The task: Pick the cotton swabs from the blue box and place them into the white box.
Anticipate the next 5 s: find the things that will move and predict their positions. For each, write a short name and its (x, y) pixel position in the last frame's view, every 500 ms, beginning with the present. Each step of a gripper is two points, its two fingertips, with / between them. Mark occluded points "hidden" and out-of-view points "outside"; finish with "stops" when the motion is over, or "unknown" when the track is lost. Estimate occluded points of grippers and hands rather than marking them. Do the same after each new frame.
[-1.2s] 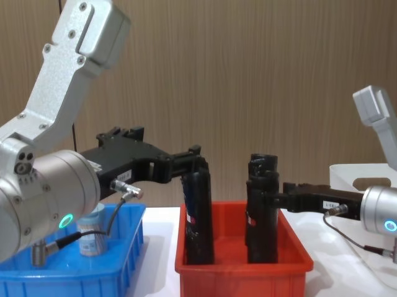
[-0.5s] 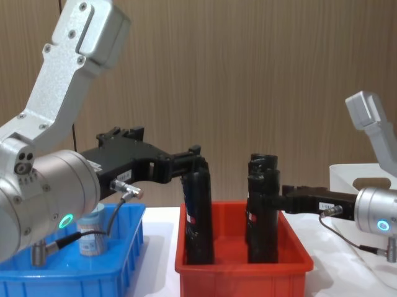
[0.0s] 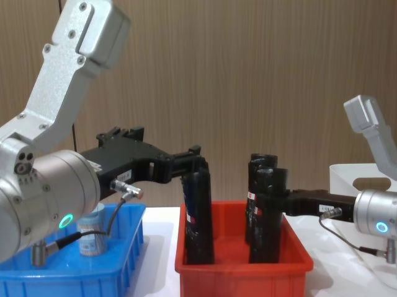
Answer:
black garbage bag roll: (268, 220) (268, 215) (270, 190) (289, 147) (334, 117) (378, 87) hidden hidden hidden hidden hidden
right gripper: (256, 200)/(259, 195) (256, 194)/(259, 191) (258, 169)/(261, 165) (278, 127)/(281, 124) (323, 97)/(327, 95) (368, 67)/(372, 65) outside outside outside outside outside

